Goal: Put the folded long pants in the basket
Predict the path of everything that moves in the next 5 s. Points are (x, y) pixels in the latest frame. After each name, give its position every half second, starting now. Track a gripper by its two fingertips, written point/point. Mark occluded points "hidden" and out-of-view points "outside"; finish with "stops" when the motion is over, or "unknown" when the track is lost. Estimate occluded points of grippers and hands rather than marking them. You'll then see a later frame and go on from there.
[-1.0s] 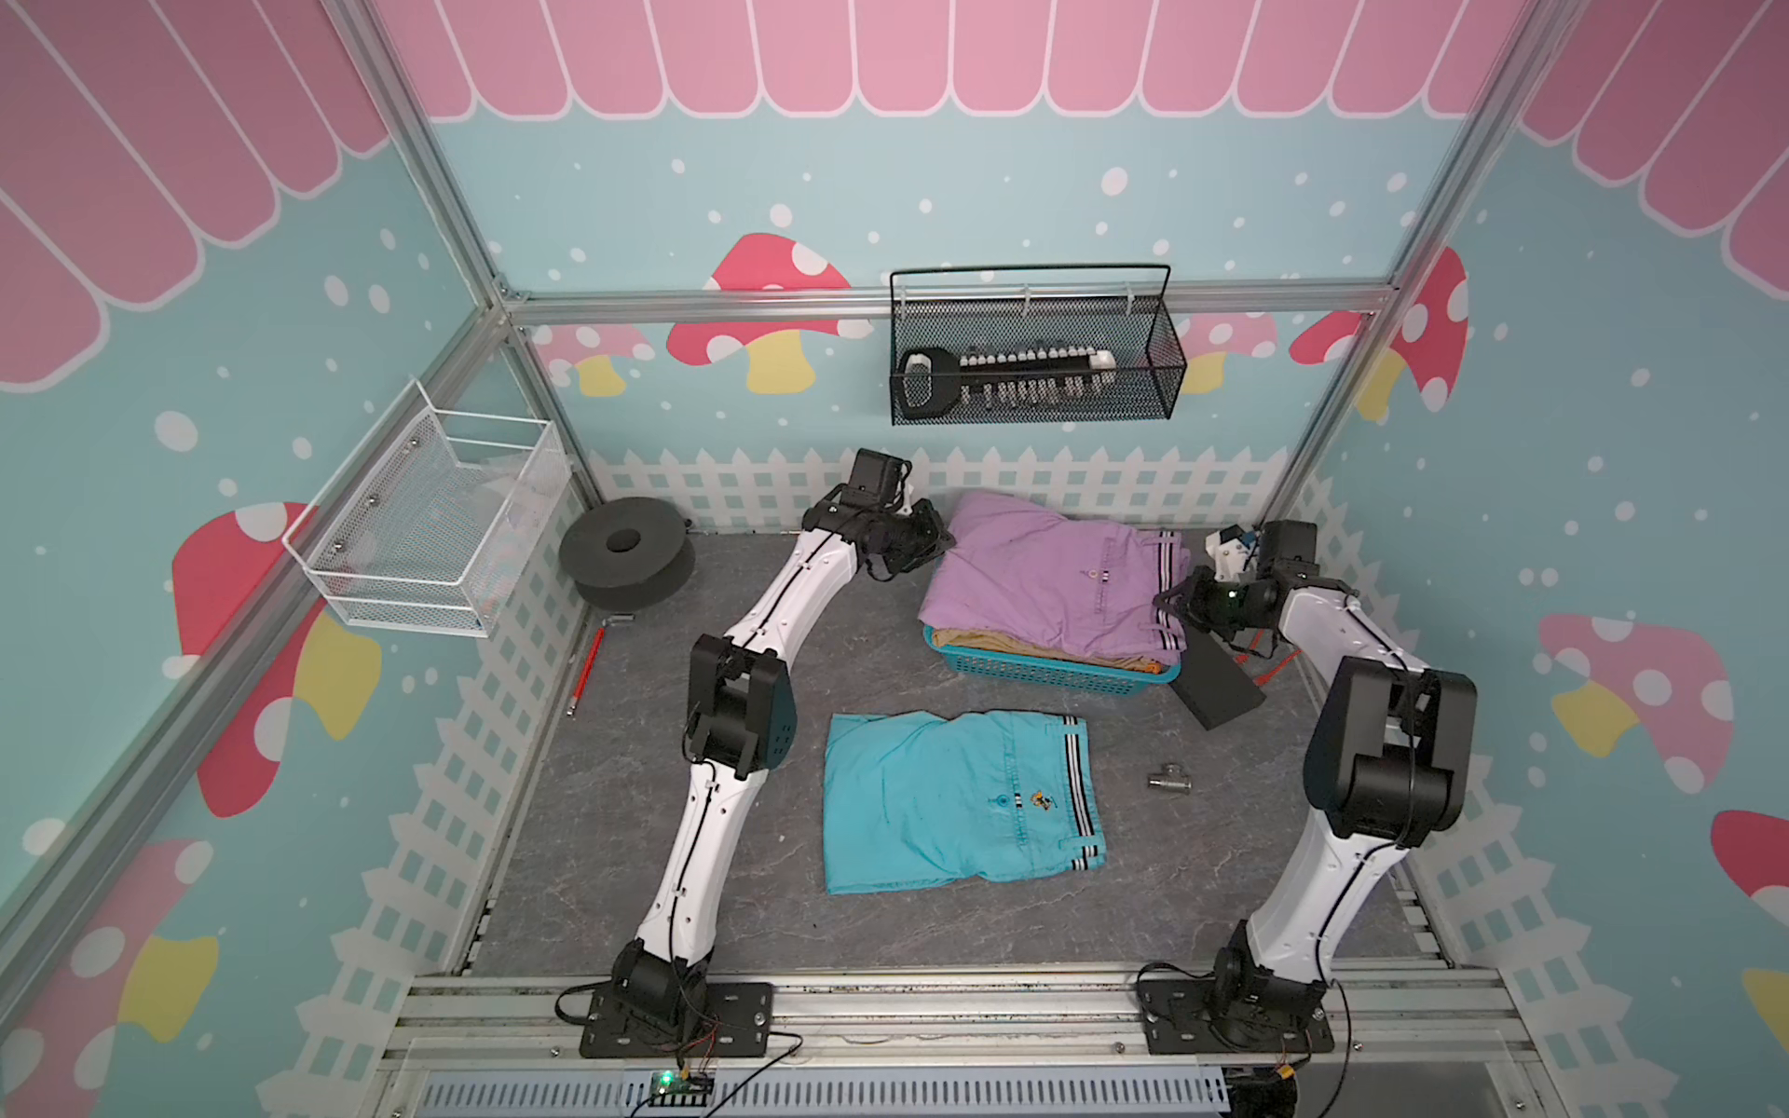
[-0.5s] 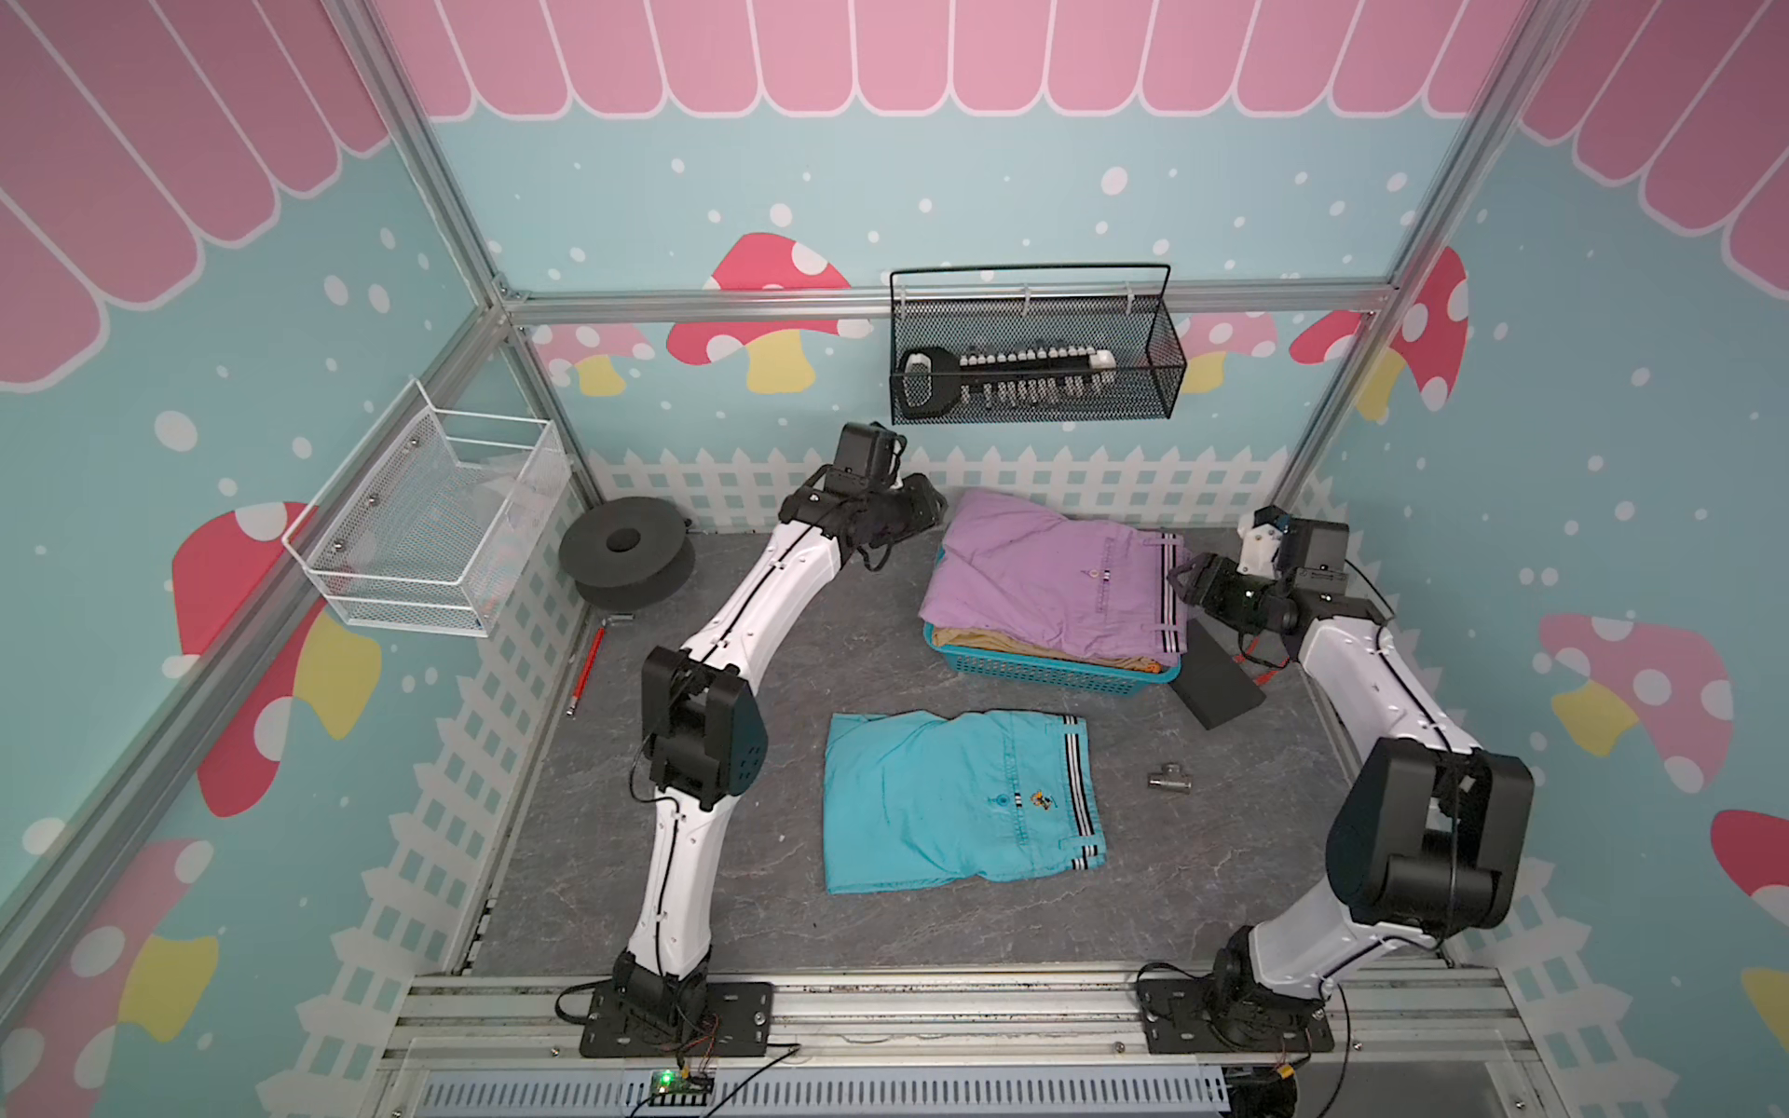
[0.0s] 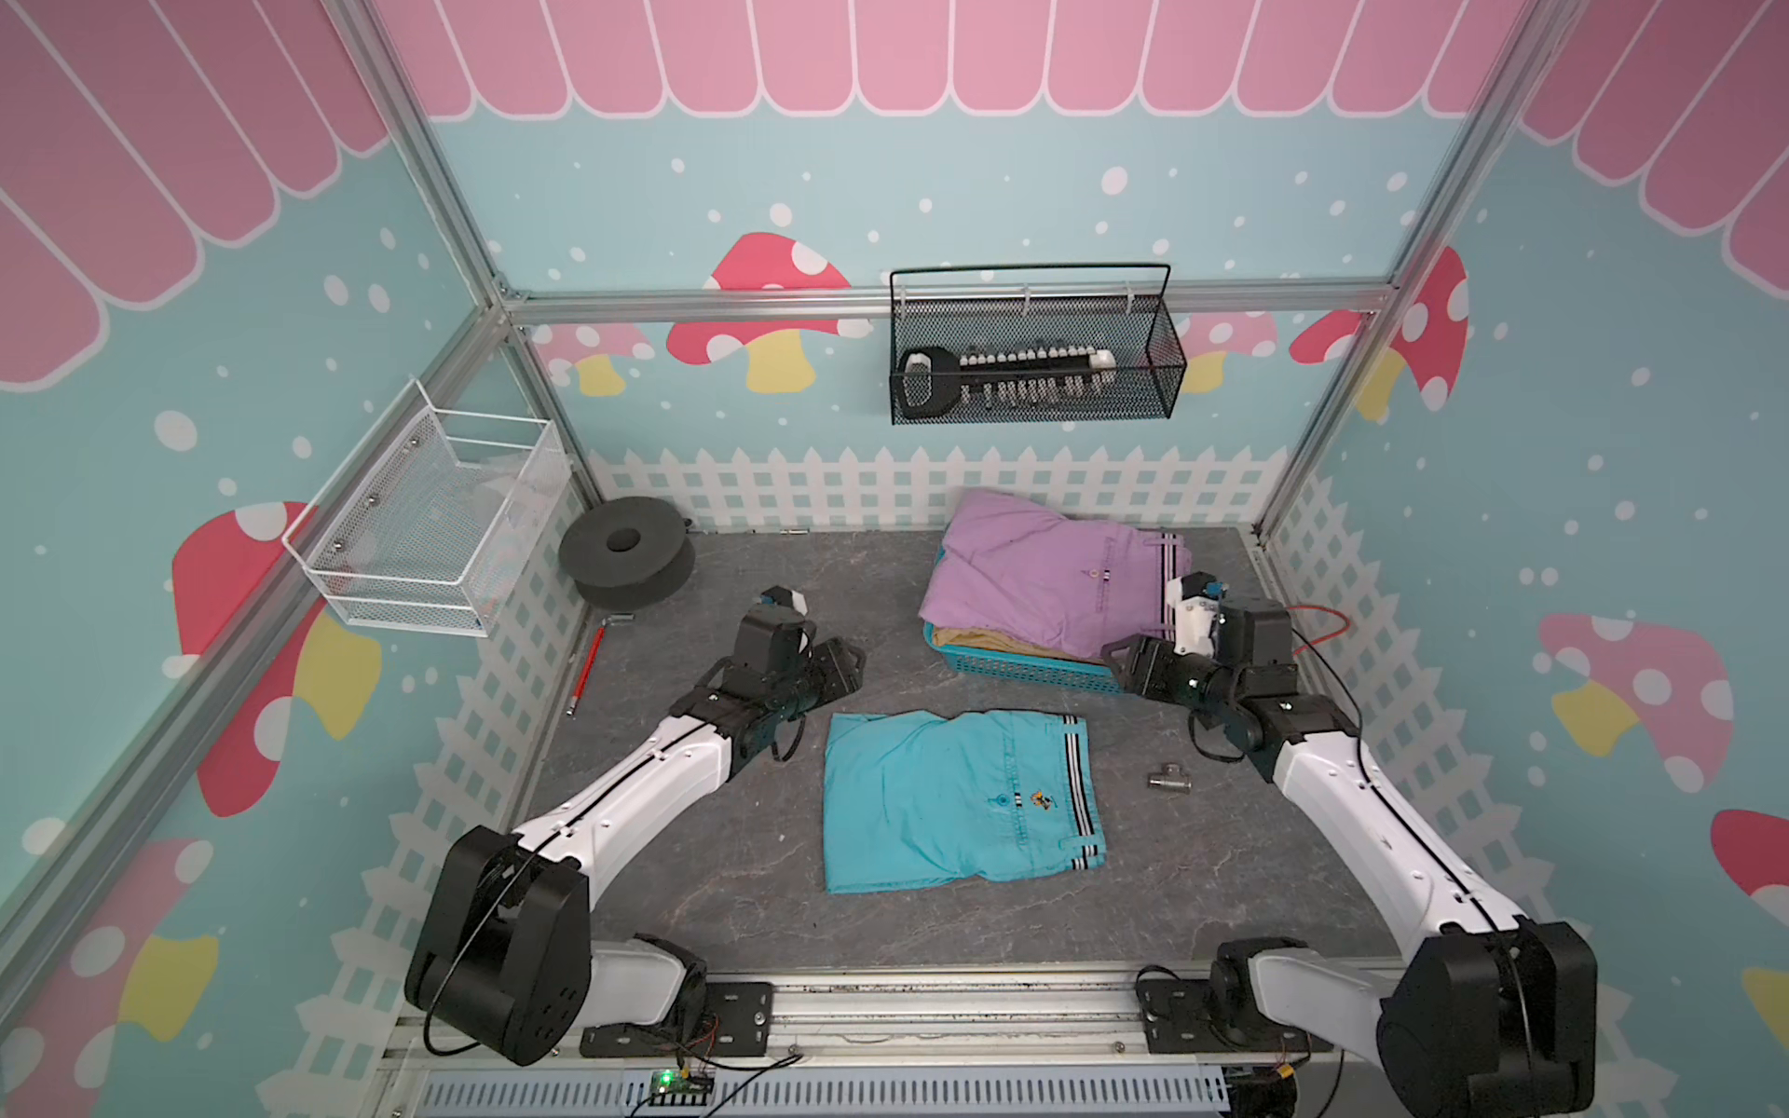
folded turquoise pants: (962, 799) (962, 799) (962, 799) (952, 796) (940, 735) (957, 608) (1011, 585) (1065, 562) stops
robot's left gripper: (832, 670)/(864, 656) (805, 784)/(836, 768) (819, 801)/(845, 788) (835, 801)/(835, 801) (823, 726)/(823, 726) (861, 568)/(862, 568) (939, 494)/(939, 494) (976, 509)/(976, 509) (969, 519)/(969, 519) (960, 527)/(961, 527) (946, 510)/(964, 500)
robot's right gripper: (1103, 651)/(1139, 659) (1060, 774)/(1096, 779) (1056, 787)/(1086, 790) (1055, 790)/(1060, 791) (1040, 721)/(1044, 721) (1060, 598)/(1064, 598) (1132, 552)/(1136, 554) (1159, 568)/(1163, 571) (1161, 571)/(1166, 575) (1160, 581)/(1164, 584) (1163, 557)/(1188, 574)

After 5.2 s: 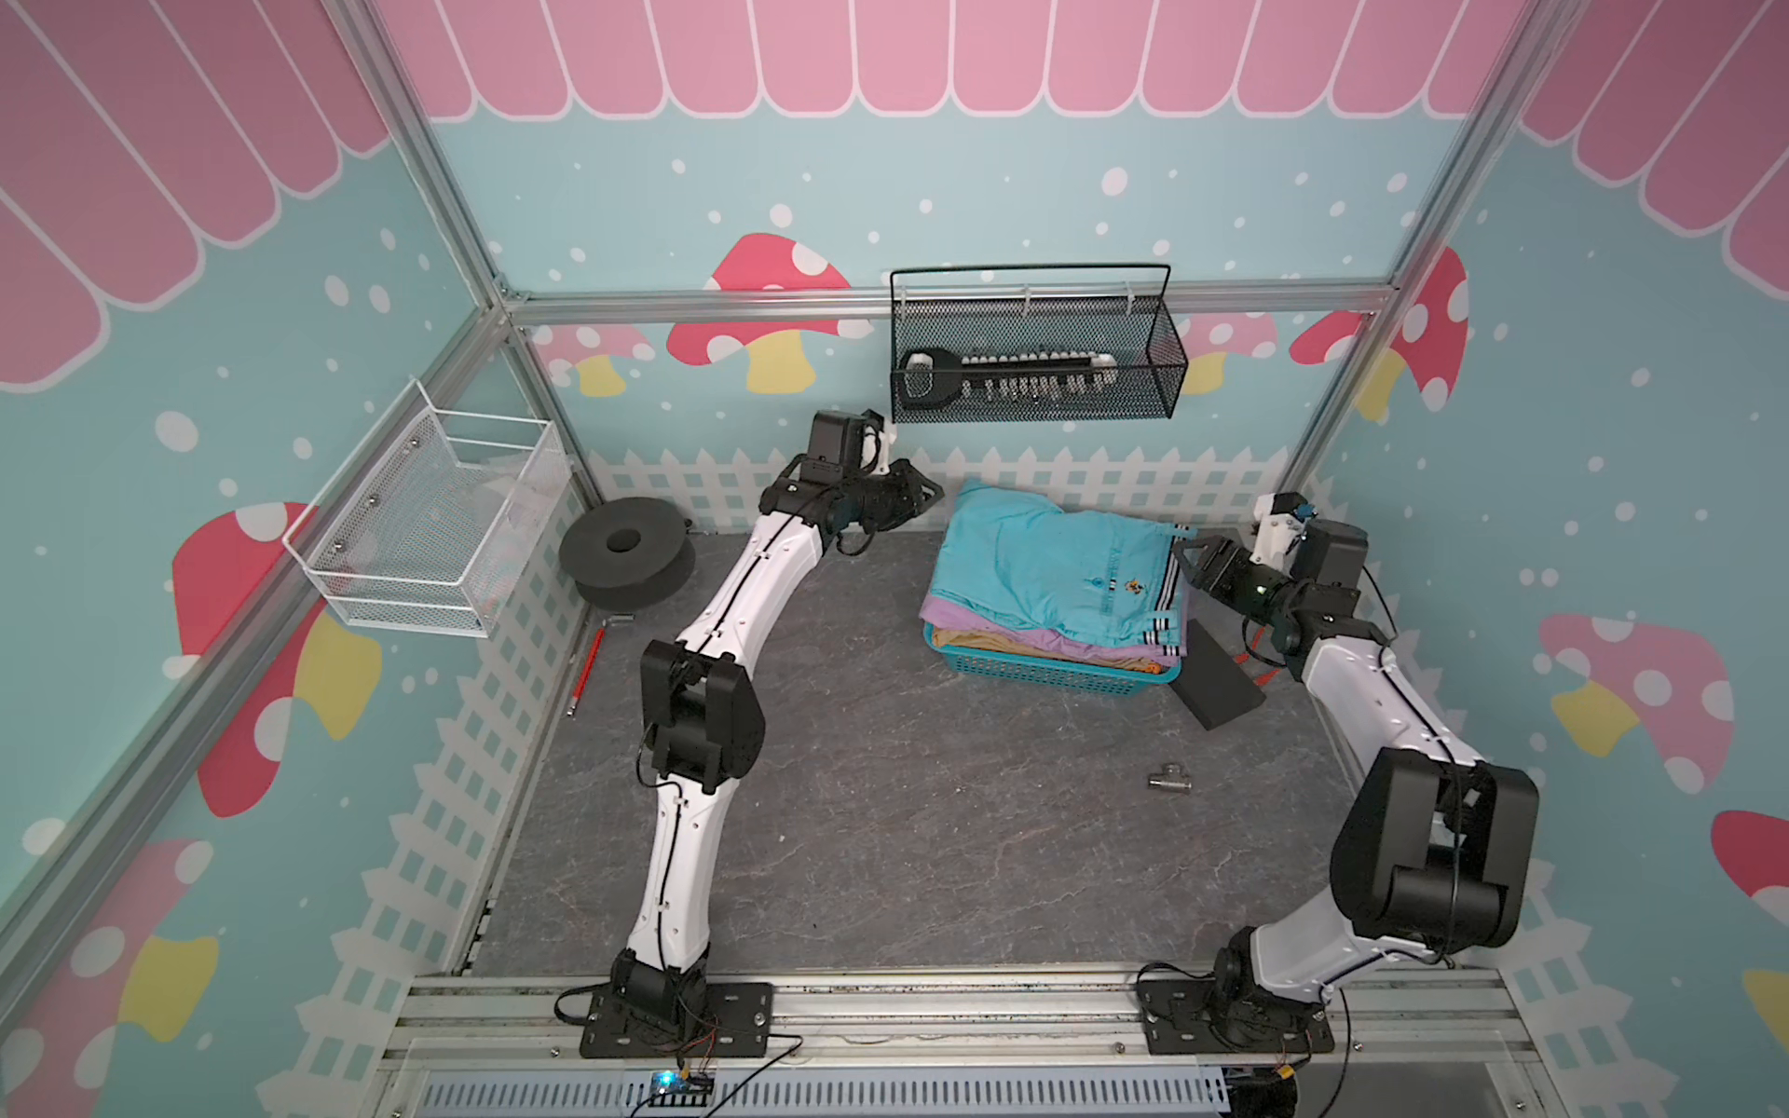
robot's left gripper: (934, 498)/(943, 493) (986, 484)/(987, 484) (1014, 506)/(1015, 505) (1005, 507)/(1006, 507) (976, 512)/(977, 512) (970, 510)/(971, 510) (978, 573)/(978, 573) (944, 575)/(944, 575) (836, 626)/(868, 625) (713, 678)/(762, 672) (706, 687)/(775, 689)
robot's right gripper: (1177, 546)/(1203, 563) (1150, 540)/(1156, 544) (1099, 527)/(1101, 528) (1115, 527)/(1116, 528) (1127, 538)/(1129, 539) (1109, 544)/(1111, 545) (1107, 600)/(1109, 601) (1126, 602)/(1127, 603) (1128, 620)/(1168, 627) (1178, 676)/(1241, 688) (1177, 681)/(1248, 689)

